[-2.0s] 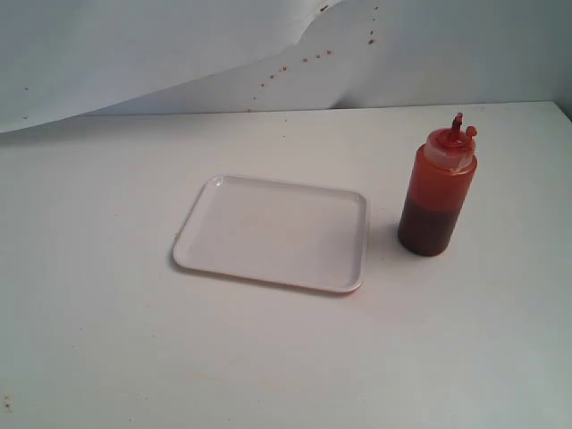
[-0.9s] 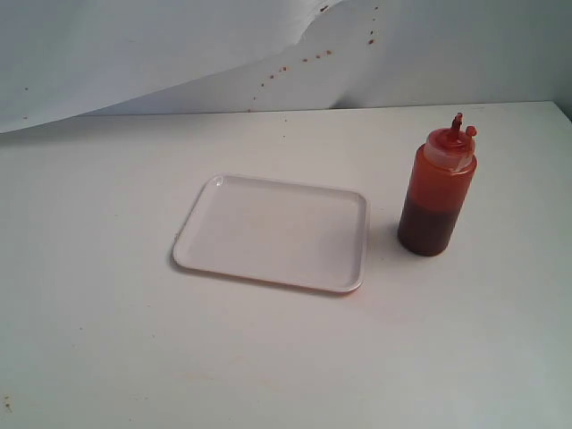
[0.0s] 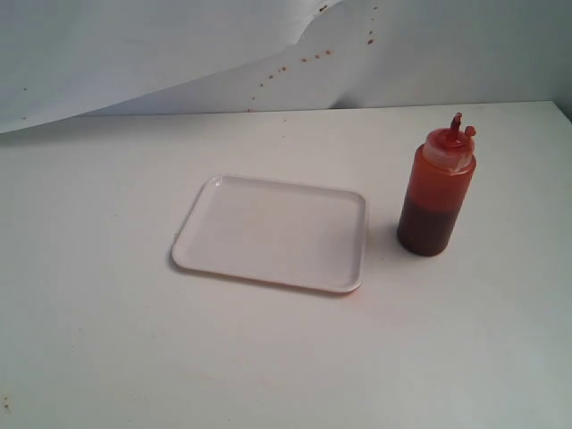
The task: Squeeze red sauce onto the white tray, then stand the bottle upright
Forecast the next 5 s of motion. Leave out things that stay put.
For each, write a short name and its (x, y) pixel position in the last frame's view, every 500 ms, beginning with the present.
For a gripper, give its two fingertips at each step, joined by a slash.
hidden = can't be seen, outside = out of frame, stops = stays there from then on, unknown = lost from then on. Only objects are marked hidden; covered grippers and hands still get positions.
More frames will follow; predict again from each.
red sauce squeeze bottle: (437, 193) (437, 193) (437, 193) (437, 193) (437, 193) (437, 193) (437, 193) (438, 192) (447, 180) (449, 119) (324, 60)
robot's left gripper: outside outside (226, 118)/(226, 118) (309, 180)/(316, 193) (337, 181)/(363, 230) (378, 201)/(419, 253) (406, 189)/(454, 234) (417, 195)/(465, 238) (431, 201)/(463, 233) (451, 128)/(485, 170) (283, 69)/(319, 111)

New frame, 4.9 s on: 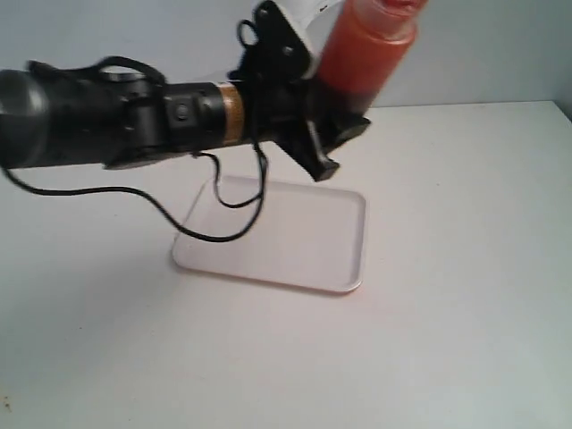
red sauce squeeze bottle: (359, 57) (181, 71) (147, 101) (144, 70) (150, 50) (180, 87) (207, 97) stops
robot's left gripper: (333, 80)/(367, 124) (123, 85)/(164, 132) (99, 84)/(125, 144) (100, 25)/(111, 94) outside/(104, 60) (170, 28)/(142, 78) (195, 26)/(154, 64) (195, 26)/(154, 65) (187, 20)/(146, 58) (188, 20)/(147, 58) (192, 22)/(151, 61)
robot's right gripper: outside outside outside outside outside (268, 71)/(347, 14) (225, 153)/(288, 95) (192, 140)/(262, 89) (182, 128)/(229, 96) (182, 127)/(229, 96) (193, 143)/(262, 103)

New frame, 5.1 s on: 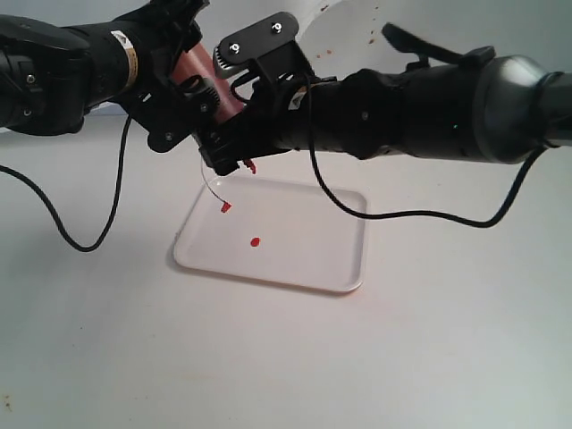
red sauce squeeze bottle: (206, 94) (209, 94) (210, 93) (224, 88) (227, 91) (224, 88) (224, 88) (226, 90) (226, 89) (224, 87) (222, 86)
robot's left gripper: (192, 22)/(151, 61) (192, 22)/(152, 61) (192, 22)/(152, 61) (217, 16)/(176, 56) (219, 17)/(178, 56) (218, 17)/(175, 54) (218, 17)/(175, 54) (219, 17)/(176, 55) (220, 18)/(176, 54) (220, 18)/(177, 54) (212, 17)/(171, 57)
robot's right gripper: (202, 140)/(272, 101) (247, 127)/(317, 93) (271, 97)/(315, 84) (271, 108)/(310, 82) (207, 120)/(249, 87) (204, 117)/(235, 92) (204, 117)/(235, 92) (199, 118)/(244, 84) (204, 113)/(237, 89) (204, 116)/(240, 90) (243, 115)/(290, 63)

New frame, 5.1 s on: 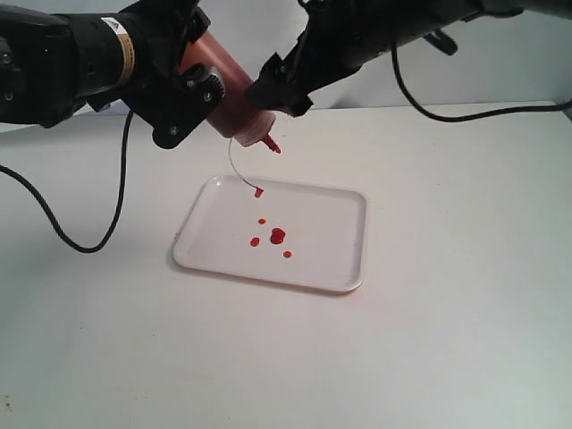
red sauce squeeze bottle: (222, 86) (196, 60) (170, 34) (179, 32) (212, 47) (232, 55) (231, 55) (237, 54) (274, 66) (344, 102) (414, 138)
robot's left gripper: (203, 18)/(165, 62) (181, 24)/(166, 83) (132, 8)/(155, 78) (154, 3)/(199, 40) (233, 73)/(264, 100) (245, 71)/(277, 98) (245, 71)/(277, 98) (242, 65)/(279, 96) (236, 72)/(286, 114) (232, 98)/(283, 141) (232, 98)/(283, 142)
robot's right gripper: (252, 100)/(302, 47) (374, 38)/(435, 19) (399, 36)/(449, 31) (343, 17)/(373, 8) (237, 48)/(277, 11) (182, 52)/(218, 19) (182, 51)/(218, 18) (184, 51)/(220, 18) (204, 44)/(243, 12) (354, 80)/(392, 56) (418, 128)/(454, 106)

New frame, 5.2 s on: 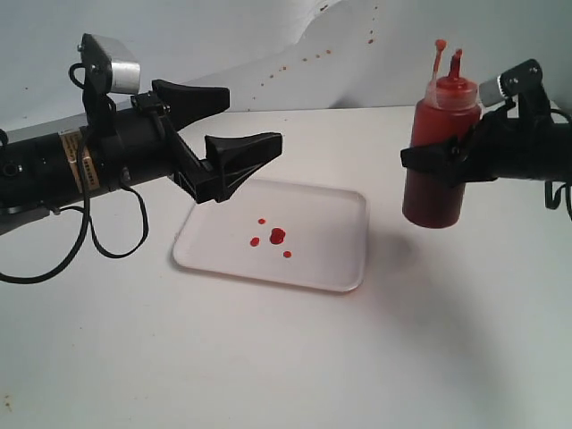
red sauce squeeze bottle: (442, 152) (448, 167) (438, 173) (432, 177) (437, 187) (440, 193) stops
robot's left gripper: (232, 98)/(283, 142) (232, 99)/(283, 142) (232, 99)/(283, 142) (232, 99)/(283, 142) (232, 99)/(283, 142) (232, 99)/(283, 142) (232, 98)/(283, 142) (172, 27)/(237, 80) outside outside outside
robot's right gripper: (405, 157)/(436, 139) (417, 168)/(446, 154) (416, 174)/(444, 159) (395, 196)/(431, 165) (382, 174)/(416, 149) (395, 101)/(436, 66) outside outside outside outside outside

